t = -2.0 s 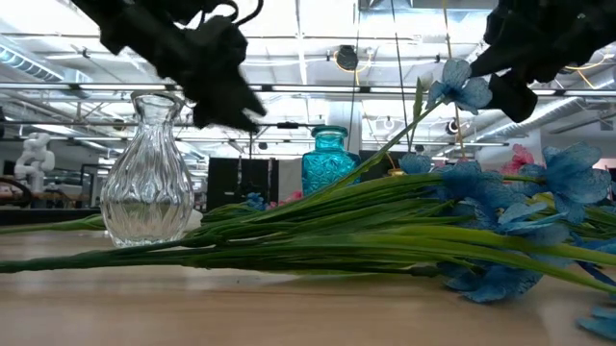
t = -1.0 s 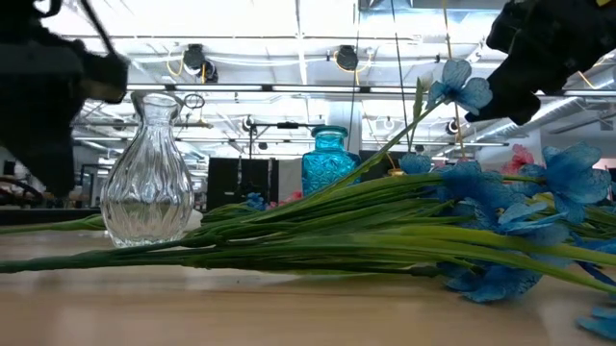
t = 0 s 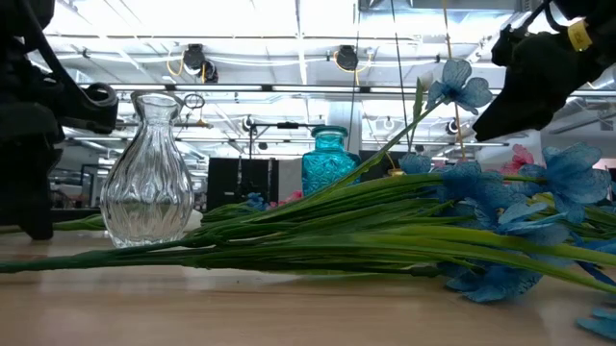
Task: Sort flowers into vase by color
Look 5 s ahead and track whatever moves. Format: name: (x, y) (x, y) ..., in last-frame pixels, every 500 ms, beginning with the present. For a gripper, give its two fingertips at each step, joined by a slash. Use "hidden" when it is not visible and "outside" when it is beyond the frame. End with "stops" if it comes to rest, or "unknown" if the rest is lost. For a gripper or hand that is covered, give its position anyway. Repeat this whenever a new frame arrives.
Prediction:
white tulip with green stem: (101, 223) (116, 190) (168, 63) hidden (318, 13) (364, 56) (369, 83) (370, 85) (377, 85) (382, 91) (381, 106)
robot's left gripper: (43, 236)/(43, 240) (61, 214)/(62, 214) (185, 38)/(185, 37) outside (320, 1)/(321, 0) (364, 38)/(364, 37) (372, 72)/(372, 71) (372, 72)/(373, 72) (383, 76)/(384, 76) (385, 84)/(385, 83) (388, 102)/(389, 102)
robot's right gripper: (474, 129)/(476, 138) (474, 127)/(476, 138) (473, 122)/(474, 135) (468, 114)/(468, 128) stops

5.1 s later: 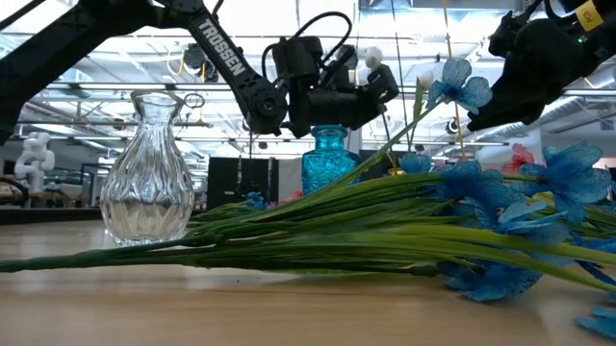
white tulip with green stem: (381, 110) (378, 112) (374, 114) (371, 115) (367, 112) stops
robot's left gripper: (385, 103)/(385, 103) (375, 117)/(378, 115) (377, 117)/(390, 108) (365, 109)/(383, 105) (326, 95)/(339, 92) (262, 126)/(272, 129) (256, 119)/(265, 121) stops
robot's right gripper: (469, 117)/(468, 128) (468, 117)/(468, 128) (468, 117)/(468, 128) (470, 117)/(468, 128) (471, 119)/(471, 131) (463, 147)/(471, 145) (461, 202)/(466, 193) (463, 229)/(466, 221) (465, 232)/(467, 230) (465, 213)/(465, 213) (464, 160)/(464, 160)

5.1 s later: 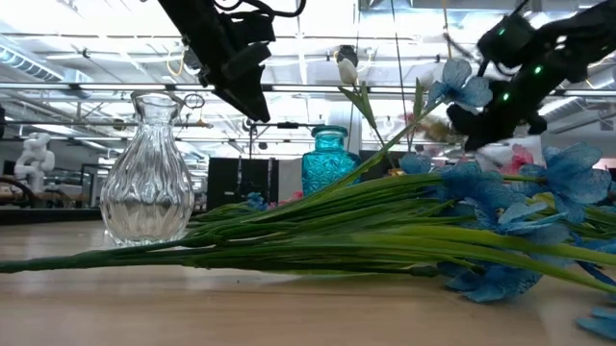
flower sprig with dark branching stems: (452, 135) (468, 59) (477, 26) (463, 22) (436, 24) (408, 28) (381, 33) (368, 36) (367, 37) (366, 39) (365, 44)
robot's left gripper: (257, 118)/(266, 118) (259, 116)/(268, 116) (268, 99)/(276, 96) (314, 37)/(323, 21) (337, 15)/outside (356, 29)/outside (363, 19)/outside (363, 19)/outside (366, 19)/(374, 4) (366, 12)/(370, 5) (362, 9)/(363, 8)
robot's right gripper: (467, 146)/(467, 146) (472, 59)/(472, 59) outside outside outside outside outside outside stops

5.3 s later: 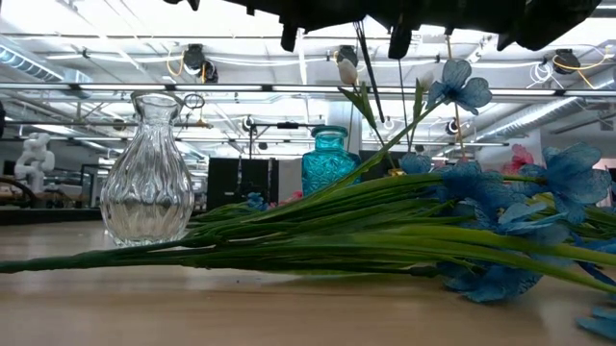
flower sprig with dark branching stems: (365, 46) (345, 38) (330, 31) hidden (184, 35) (151, 43) (144, 51) (141, 58) (142, 74) (142, 92) (142, 94)
robot's left gripper: (362, 11)/(362, 11) (346, 7)/(346, 7) outside outside outside outside outside outside outside (146, 3)/outside (86, 3)/outside

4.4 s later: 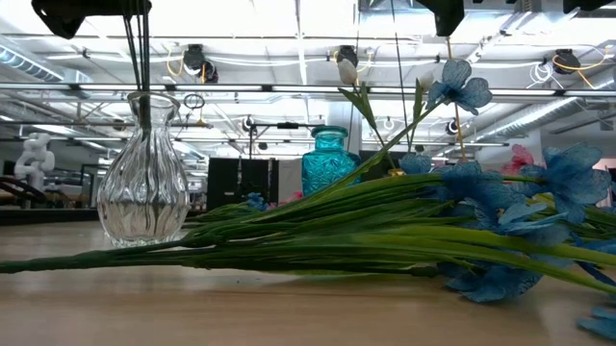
pink flower bunch: (527, 178) (527, 178) (527, 178) (527, 178) (527, 178) (527, 178) (527, 178) (527, 178) (520, 174) (510, 170) (500, 165)
robot's left gripper: (148, 4)/outside outside outside outside outside outside outside outside outside outside outside
robot's right gripper: outside outside outside outside outside/(403, 13) (512, 46)/(497, 81) outside outside outside outside outside

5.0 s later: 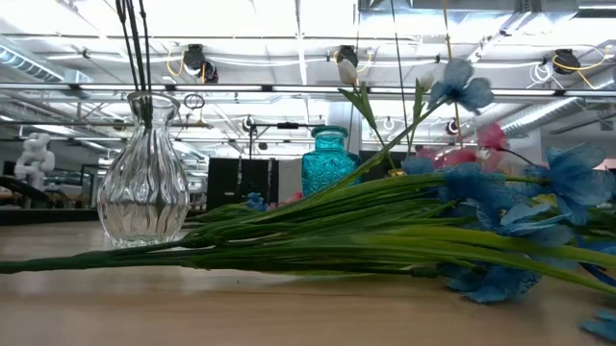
pink flower bunch: (500, 165) (488, 77) hidden hidden hidden (218, 18) (187, 31) (170, 24) (163, 43) (158, 51) (152, 59)

